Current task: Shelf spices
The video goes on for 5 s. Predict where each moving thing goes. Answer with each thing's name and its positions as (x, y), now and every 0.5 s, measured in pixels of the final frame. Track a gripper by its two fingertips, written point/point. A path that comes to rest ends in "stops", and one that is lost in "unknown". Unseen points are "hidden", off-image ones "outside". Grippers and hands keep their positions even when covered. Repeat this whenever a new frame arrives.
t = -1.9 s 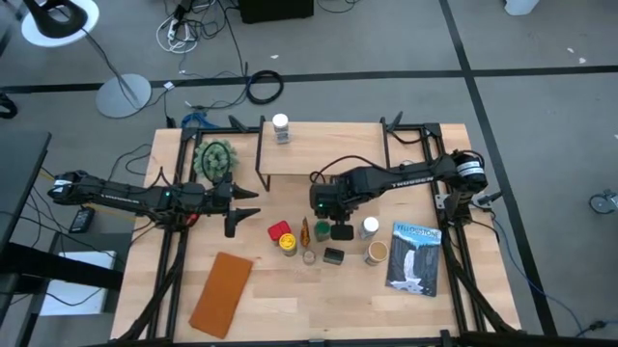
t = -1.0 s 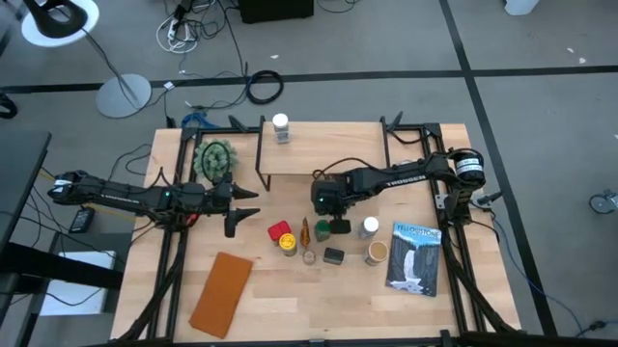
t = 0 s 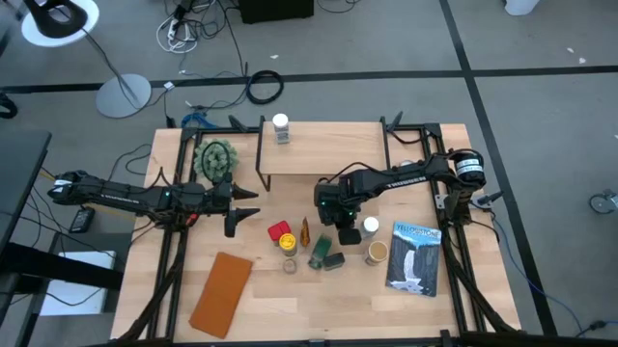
robot's right gripper: (338, 230)/(338, 230) (331, 226)/(331, 225) (322, 235)/(318, 230) (320, 243)/(314, 232) (325, 245)/(318, 231) (327, 253)/(318, 236) (323, 254)/(314, 239) (330, 233)/(325, 218) (371, 223)/(370, 212) (337, 230)/(335, 219) (330, 241)/(323, 231)

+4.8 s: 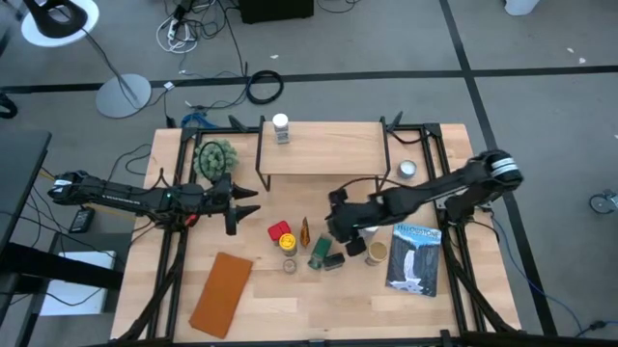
green-capped spice jar: (320, 252) hidden hidden hidden hidden hidden (326, 170) (326, 142) (325, 132) stops
dark green box: (333, 261) hidden hidden hidden (334, 278) stops
robot's right gripper: (330, 233)/(326, 221) (330, 257)/(320, 247) (326, 264)/(312, 252) (321, 263)/(311, 256) (319, 259)/(310, 251) (309, 241)/(302, 229) (328, 174)/(328, 160) (330, 134)/(334, 124) stops

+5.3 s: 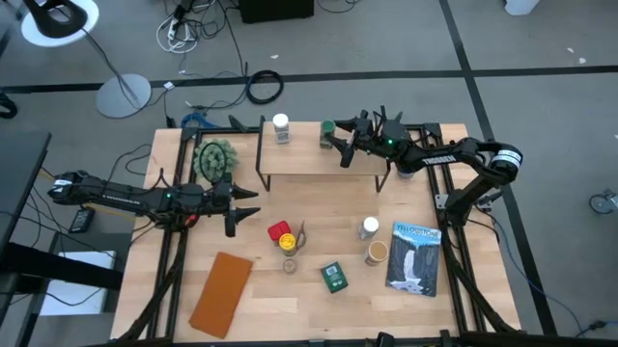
green-capped spice jar: (327, 135) (327, 135) (327, 135) (326, 135) (325, 134) (322, 134) (315, 135) (312, 136) stops
robot's right gripper: (325, 135)/(330, 123) (326, 133)/(332, 119) (339, 132)/(344, 122) (348, 141)/(348, 141) (341, 142)/(341, 142) (329, 134)/(329, 134) (324, 141)/(324, 141) (318, 137)/(318, 137) (318, 143)/(318, 143) (326, 148)/(326, 148) (354, 169)/(354, 169)

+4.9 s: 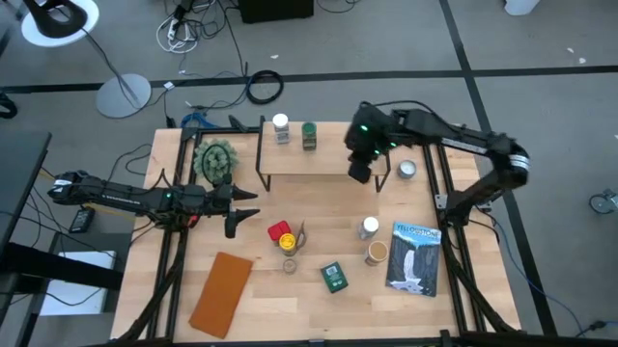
robot's left gripper: (258, 197)/(260, 211) (258, 196)/(260, 210) (258, 196)/(260, 210) (258, 196)/(260, 210) (258, 196)/(260, 210) (258, 196)/(260, 210) (260, 195)/(263, 209) (273, 206)/(277, 220) (280, 223)/(284, 236) (284, 215)/(288, 229) (279, 205)/(284, 219)
robot's right gripper: (349, 162)/(349, 162) (368, 207)/(368, 207) (372, 220)/(372, 220) (372, 223)/(372, 223) (371, 221)/(372, 220) (367, 213)/(368, 213) stops

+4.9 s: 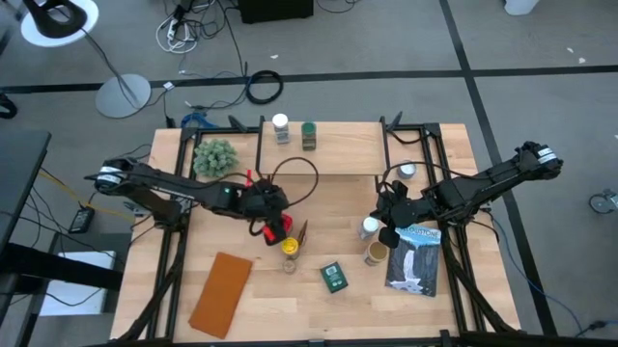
red-lidded spice container: (283, 227) (283, 227) (286, 228) (301, 231) (305, 234) stops
yellow-capped spice jar: (291, 249) (291, 249) (292, 249) (301, 250) (313, 253) stops
brown spice packet: (302, 235) (302, 235) (304, 236) (313, 238) (323, 239) stops
robot's left gripper: (284, 206)/(288, 220) (261, 220)/(263, 224) (277, 219)/(277, 219) (312, 217)/(312, 217) (331, 205)/(331, 205) (323, 212)/(323, 212) (296, 217)/(296, 217) (274, 211)/(274, 211) stops
robot's right gripper: (371, 215)/(371, 215) (369, 216)/(369, 215) (365, 216)/(365, 216) (360, 216)/(360, 216) (359, 216)/(359, 216) (356, 216)/(356, 216) (349, 222)/(349, 221) (322, 222)/(322, 222) (304, 216)/(303, 210) (308, 232)/(302, 215) (307, 243)/(300, 226)

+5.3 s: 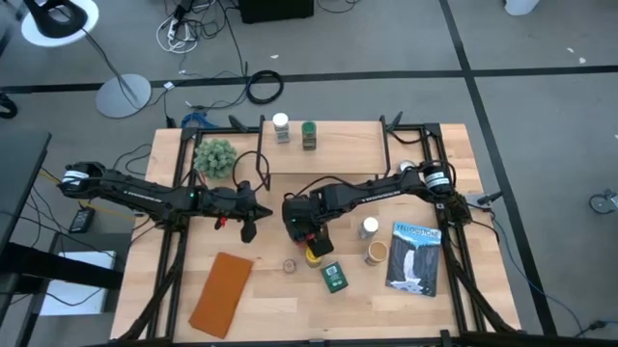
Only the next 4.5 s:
red-lidded spice container: (305, 234) (305, 233) (305, 233) (304, 232) (307, 227) (324, 196) (345, 159) (366, 122) (368, 125) (371, 128)
robot's right gripper: (307, 243)/(299, 226) (305, 240)/(298, 223) (304, 240)/(297, 223) (304, 239)/(299, 222) (304, 235)/(299, 222) (322, 194)/(320, 179) (351, 138)/(351, 124) (367, 128)/(369, 116) (373, 129)/(375, 117) (371, 133)/(373, 120)

